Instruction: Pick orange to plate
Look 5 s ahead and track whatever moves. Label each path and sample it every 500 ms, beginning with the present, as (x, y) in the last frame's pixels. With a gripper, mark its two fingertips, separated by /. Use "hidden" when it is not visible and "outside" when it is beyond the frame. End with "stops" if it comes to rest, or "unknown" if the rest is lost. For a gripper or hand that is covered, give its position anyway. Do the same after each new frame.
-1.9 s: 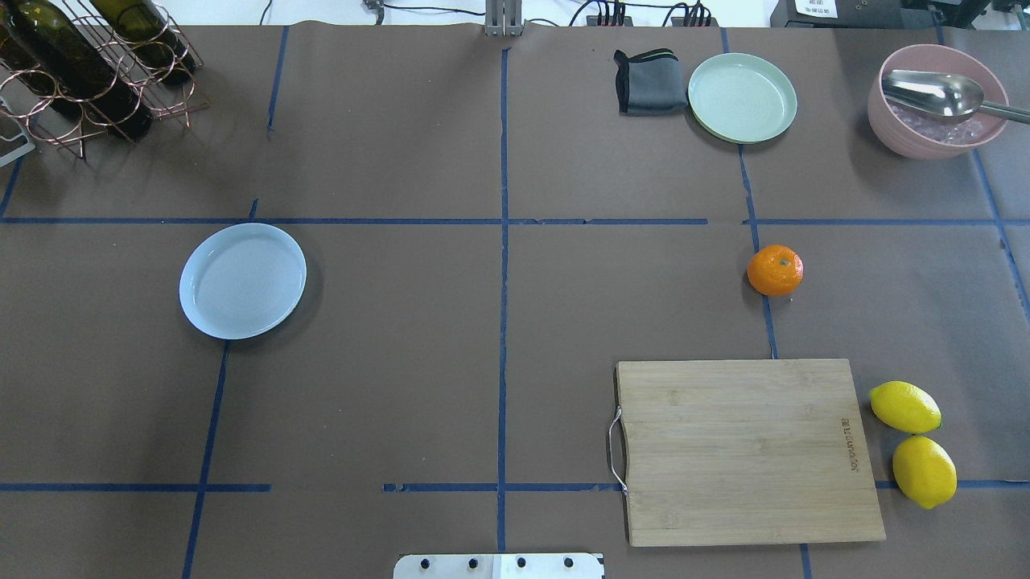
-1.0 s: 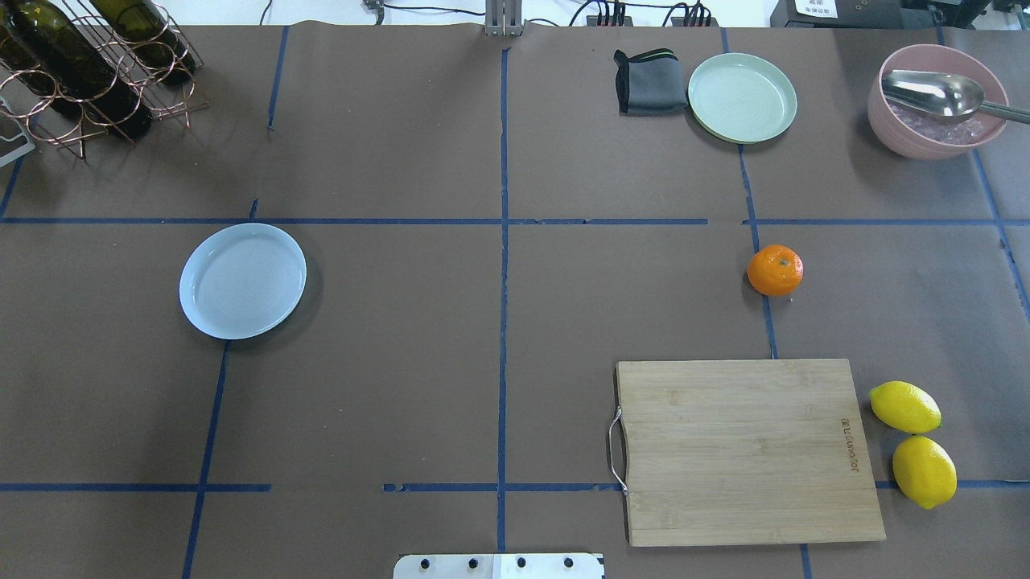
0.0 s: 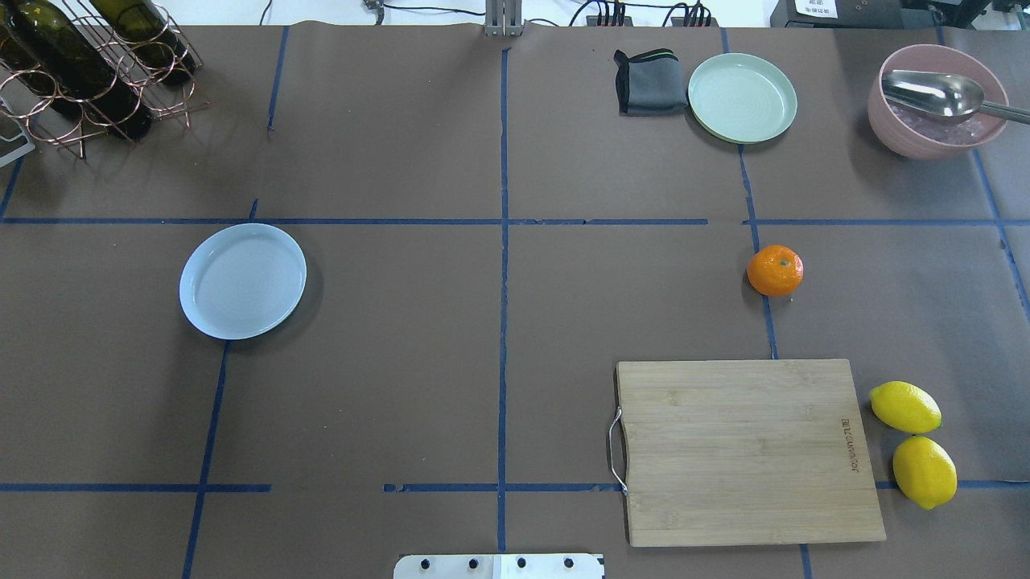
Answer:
light blue plate: (243, 280) (243, 280) (243, 280) (243, 280) (243, 280) (243, 280) (277, 263) (383, 237) (495, 245) (509, 262) (509, 264)
robot's left gripper: outside (18, 207)/(68, 215) (110, 245)/(150, 242) (151, 258)/(190, 256) (176, 274)/(204, 274) (187, 277)/(200, 277) (210, 265)/(211, 265) (326, 218)/(328, 218) (433, 247)/(435, 247) (451, 265)/(453, 265) (399, 242)/(437, 242)

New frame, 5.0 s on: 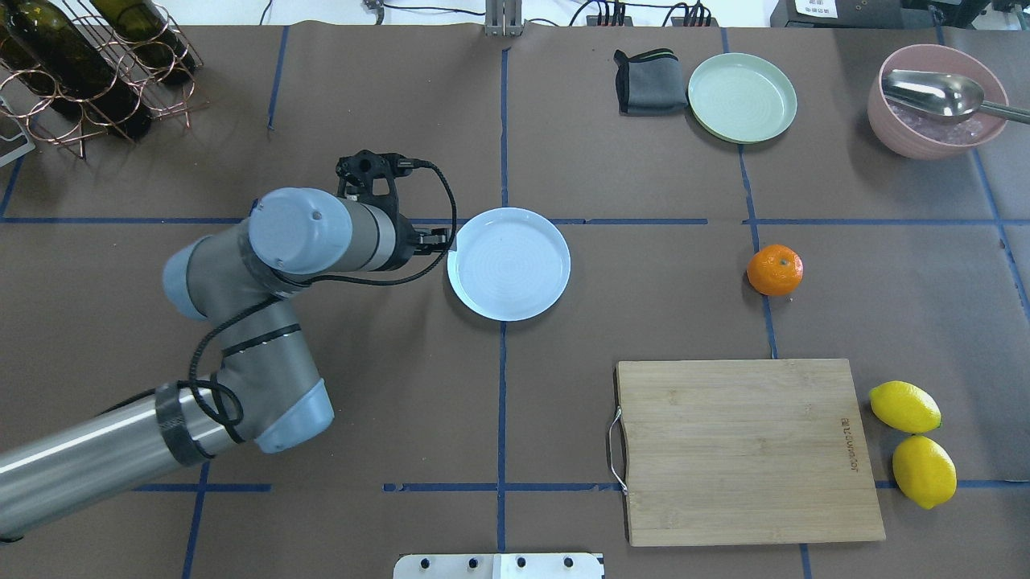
orange: (774, 270) (774, 270) (774, 270) (774, 270) (774, 270) (774, 270) (774, 270) (774, 270) (773, 271) (752, 264) (654, 243)
robot's left gripper: (403, 244)/(440, 243) (180, 166)/(238, 188) outside outside outside stops
robot's right gripper: outside outside (1022, 221)/outside (918, 198)/(971, 175) (790, 229)/(849, 211) (749, 246)/(807, 229) (754, 258)/(811, 243) (747, 271)/(803, 256) (741, 279)/(797, 264) (728, 267)/(774, 255) (631, 243)/(679, 236)

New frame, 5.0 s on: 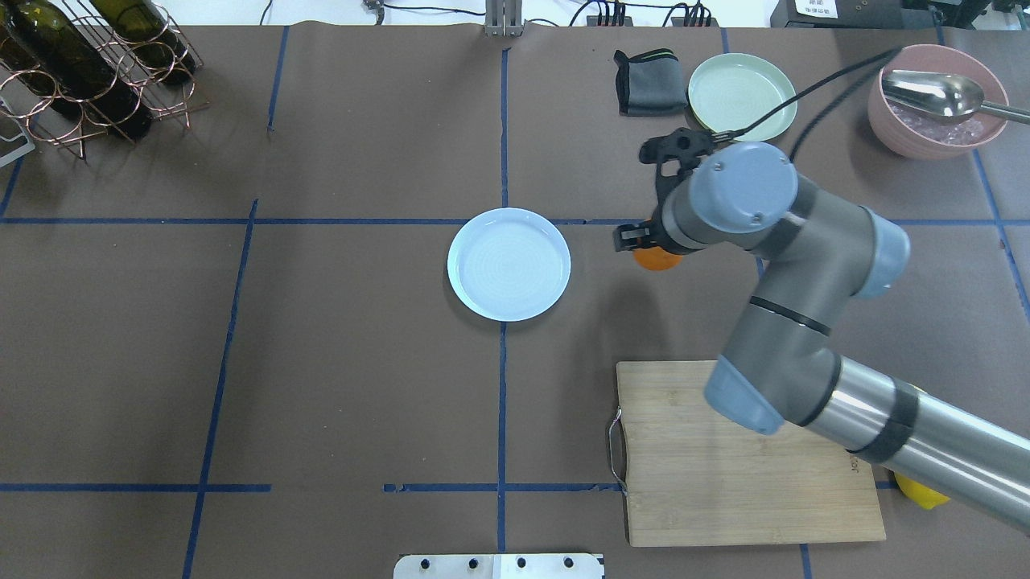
orange: (657, 243) (555, 243) (528, 261) (517, 264) stops
robot's right gripper: (636, 244)/(683, 236) (526, 238)/(574, 236) (504, 259)/(551, 258) (496, 259)/(542, 259) (487, 257)/(540, 259) (496, 230)/(556, 230) (639, 155)/(704, 140) (909, 165)/(968, 135) outside outside outside

